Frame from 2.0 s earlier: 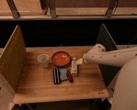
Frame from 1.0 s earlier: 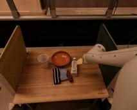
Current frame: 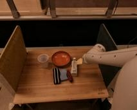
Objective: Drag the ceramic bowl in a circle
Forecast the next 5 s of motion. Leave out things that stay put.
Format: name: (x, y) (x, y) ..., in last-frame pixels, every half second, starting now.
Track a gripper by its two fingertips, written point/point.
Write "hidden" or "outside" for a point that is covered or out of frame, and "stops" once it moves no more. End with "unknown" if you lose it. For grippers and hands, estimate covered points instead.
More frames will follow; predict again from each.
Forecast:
robot's right gripper: (77, 63)/(91, 60) (76, 63)/(88, 58) (73, 63)/(84, 55) (75, 61)/(86, 54) (72, 59)/(82, 52) (68, 59)/(77, 52) (67, 59)/(75, 52) (67, 57)/(76, 50) (65, 57)/(73, 50) (63, 60)/(70, 54) (63, 57)/(66, 55)

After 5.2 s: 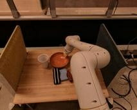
orange ceramic bowl: (60, 60) (62, 58) (63, 56) (58, 56) (60, 59) (66, 58) (61, 56) (58, 57) (62, 57) (67, 58) (64, 59)
robot's right gripper: (64, 57)/(66, 56) (70, 54)/(70, 53) (67, 50)/(68, 50) (62, 51)/(63, 51) (65, 54)/(65, 53) (72, 53)/(72, 52) (64, 51)/(64, 50) (61, 52)/(62, 52) (67, 56)/(67, 56) (71, 52)/(72, 52) (65, 52)/(67, 50)

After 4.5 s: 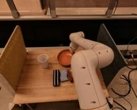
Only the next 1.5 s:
orange ceramic bowl: (67, 58) (64, 59) (62, 60) (60, 61)
robot's right gripper: (71, 52)/(72, 52) (65, 52)/(67, 50) (62, 57)/(68, 52) (61, 58)/(68, 52)

